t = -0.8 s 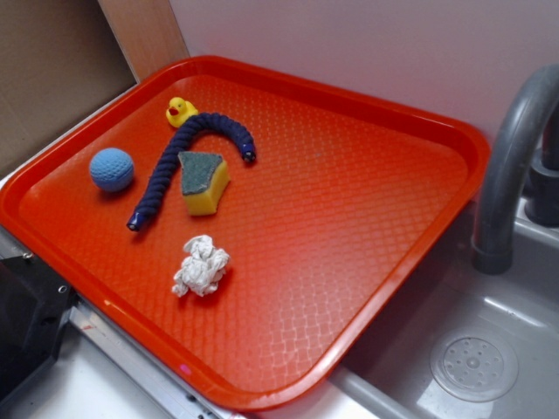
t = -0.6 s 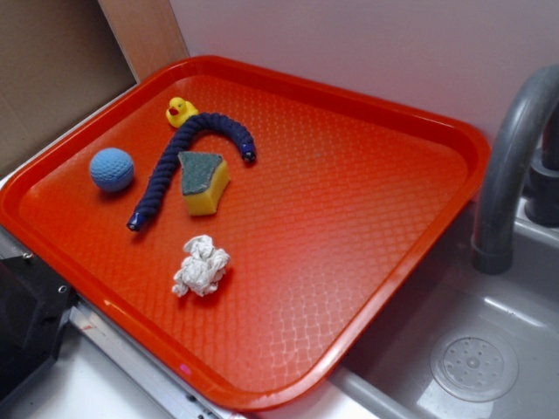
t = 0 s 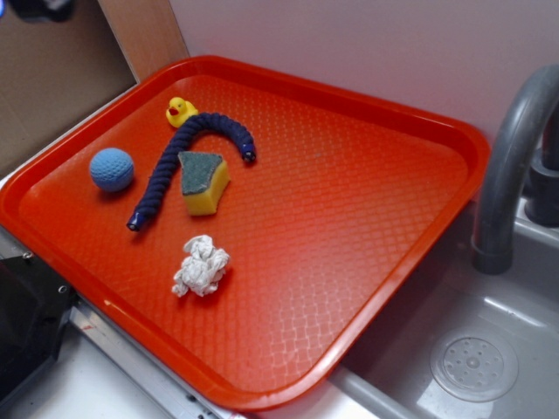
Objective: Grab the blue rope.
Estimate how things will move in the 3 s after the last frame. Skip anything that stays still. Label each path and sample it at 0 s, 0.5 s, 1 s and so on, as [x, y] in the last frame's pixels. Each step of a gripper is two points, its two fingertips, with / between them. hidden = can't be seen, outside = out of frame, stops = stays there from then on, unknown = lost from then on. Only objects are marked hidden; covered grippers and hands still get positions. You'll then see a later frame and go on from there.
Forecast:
robot's right gripper: outside/[54, 7] [88, 43]/[149, 39] [136, 89]/[189, 90] [154, 132]/[203, 138] [168, 142]/[208, 144] [173, 143]/[199, 145] [172, 137]/[194, 140]

